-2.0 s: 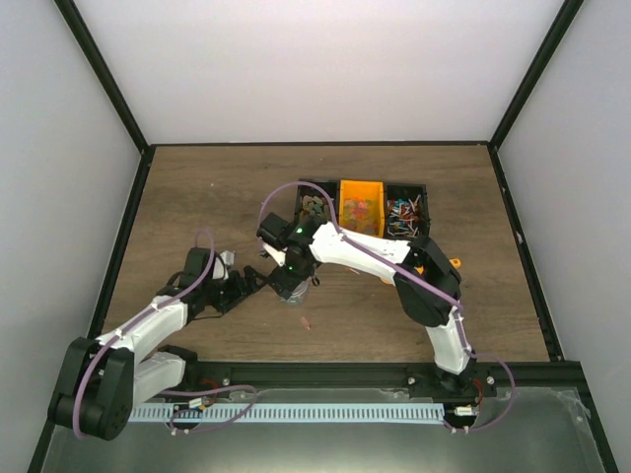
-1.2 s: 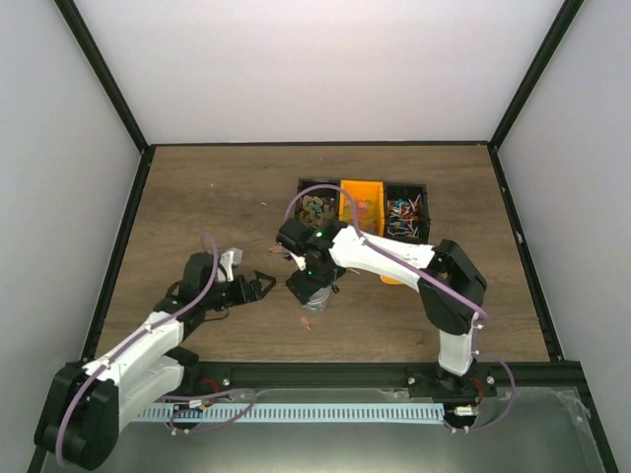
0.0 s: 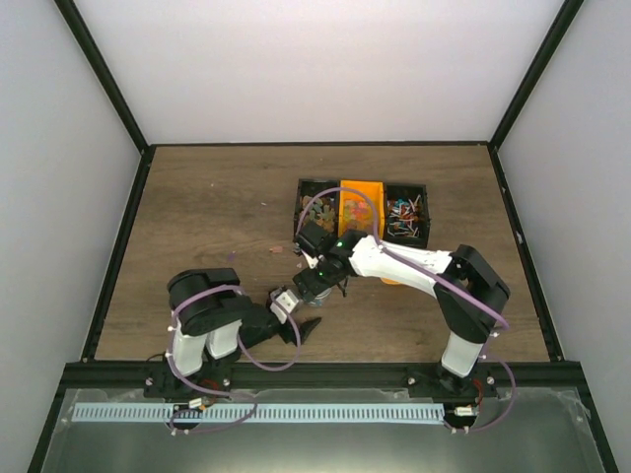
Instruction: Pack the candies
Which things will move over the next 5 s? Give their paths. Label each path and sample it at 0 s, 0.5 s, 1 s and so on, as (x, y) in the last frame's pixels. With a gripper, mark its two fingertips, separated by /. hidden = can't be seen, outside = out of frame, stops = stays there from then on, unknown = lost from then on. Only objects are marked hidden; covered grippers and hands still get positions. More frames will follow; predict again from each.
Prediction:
clear jar with silver lid: (317, 290) (318, 285) (318, 282) (317, 279) (317, 275) (320, 272) (321, 270) (327, 273) (331, 275) stops
robot's left gripper: (299, 293)/(321, 318) (299, 287)/(324, 310) (295, 287)/(321, 309) (295, 287)/(320, 310) (292, 277)/(320, 296) (291, 272)/(320, 288) (298, 271)/(323, 292) (309, 271)/(328, 298) (317, 272)/(333, 301) (322, 272)/(335, 302) (325, 273)/(335, 296)
robot's right gripper: (302, 291)/(327, 275) (306, 286)/(332, 270) (304, 285)/(330, 268) (302, 285)/(327, 268) (305, 278)/(330, 262) (306, 274)/(332, 259) (308, 275)/(333, 259) (311, 278)/(336, 262) (316, 280)/(341, 265) (319, 281)/(345, 266) (322, 282)/(349, 268)

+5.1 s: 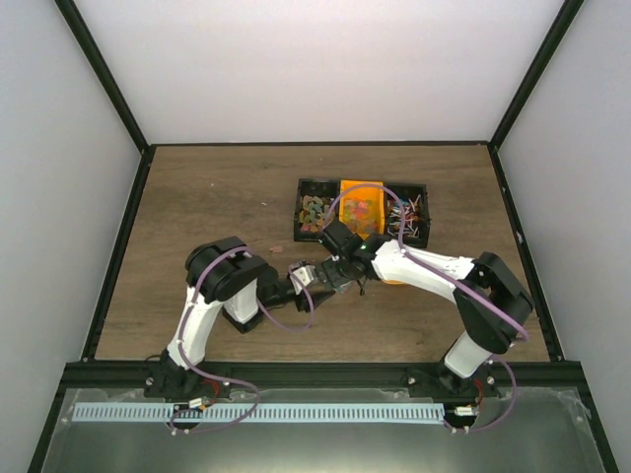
clear jar with silver lid: (336, 276) (338, 276) (337, 278) (336, 282) (335, 284) (334, 291) (334, 296) (336, 299) (340, 302) stops
robot's left gripper: (326, 273)/(334, 294) (327, 270)/(338, 300) (326, 270)/(338, 300) (321, 278)/(333, 309) (320, 277)/(333, 308) (318, 280)/(331, 311) (315, 282)/(327, 313) (327, 284)/(334, 317) (338, 291)/(338, 326) (351, 294)/(346, 327) (351, 294)/(346, 326)
robot's right gripper: (322, 282)/(349, 268) (324, 280)/(351, 266) (323, 279)/(351, 265) (319, 289)/(345, 273) (319, 289)/(345, 274) (319, 295)/(346, 280) (317, 302)/(344, 286) (323, 304)/(350, 288) (325, 312)/(351, 295) stops

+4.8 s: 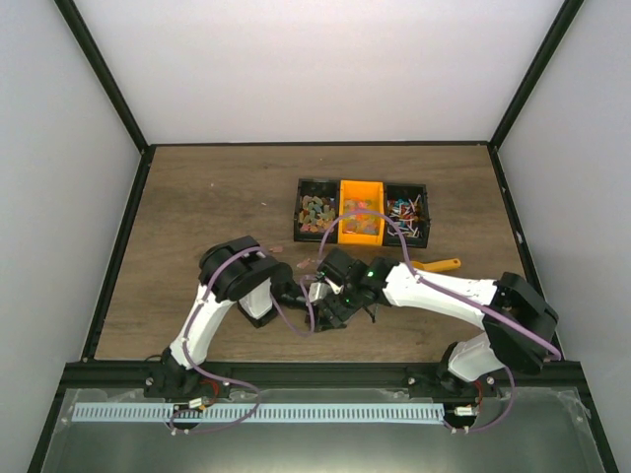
robot's right gripper: (324, 316)/(348, 296) (323, 317)/(349, 293) (324, 319)/(346, 294) (325, 319)/(347, 296) (325, 319)/(351, 296) (325, 318)/(352, 295) (314, 306)/(340, 286) (325, 302)/(354, 284) (338, 293)/(372, 280) (356, 276)/(362, 275) (334, 282)/(339, 280)

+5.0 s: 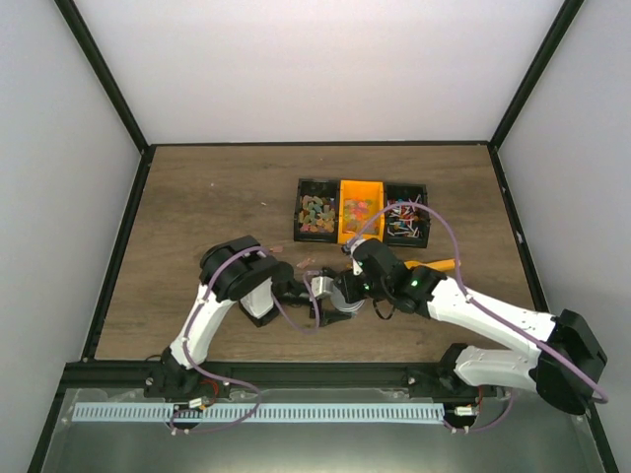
robot's left gripper: (349, 284)/(349, 316) (339, 287)/(340, 321) (328, 287)/(330, 320) (306, 278)/(311, 309) (306, 277)/(311, 309) (306, 277)/(310, 309) (305, 278)/(310, 310) (305, 278)/(310, 310) (306, 278)/(310, 310) (306, 275)/(313, 306) (306, 274)/(314, 305)
robot's right gripper: (334, 281)/(340, 280) (336, 278)/(342, 276) (332, 284)/(338, 282) (312, 295)/(318, 292) (311, 304)/(317, 300) (320, 303)/(328, 300) (331, 281)/(339, 279) (348, 287)/(356, 285) (345, 287)/(353, 285) (340, 284)/(366, 279) (335, 298)/(366, 285)

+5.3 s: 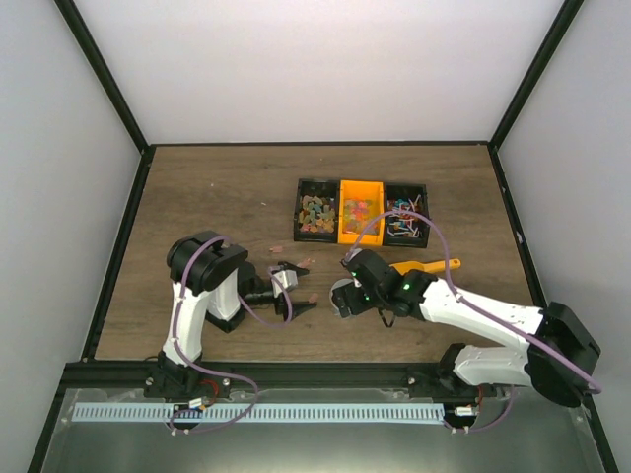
robot's left gripper: (306, 273)/(315, 304) (308, 270)/(316, 301) (310, 273)/(318, 303) (321, 287)/(336, 317) (324, 284)/(340, 314) (325, 283)/(341, 312) stops
robot's right gripper: (334, 299)/(362, 286) (338, 297)/(360, 290) (354, 289)/(357, 289) (367, 266)/(367, 266) (365, 266)/(365, 266) (362, 277)/(362, 277) (365, 278)/(365, 278) (359, 272)/(359, 272) stops

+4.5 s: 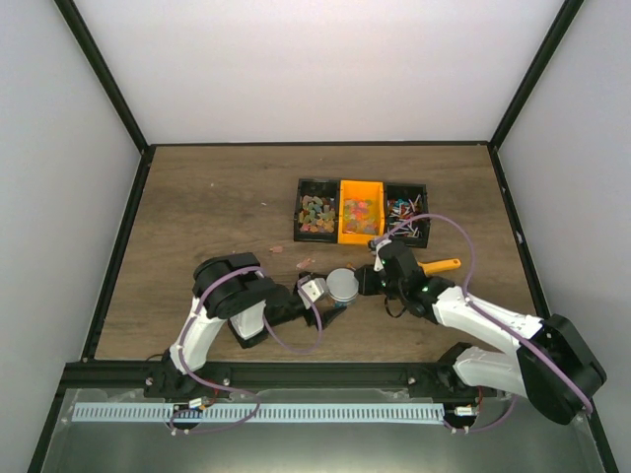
robot's right gripper: (355, 273)/(355, 273) (357, 272)/(357, 272) (354, 273)/(354, 273) (350, 268)/(350, 268) (349, 268)/(349, 268) (358, 282)/(358, 282) (351, 273)/(355, 272) (348, 273)/(348, 273) (347, 278)/(347, 278) (351, 285)/(353, 285) (348, 278)/(351, 277)

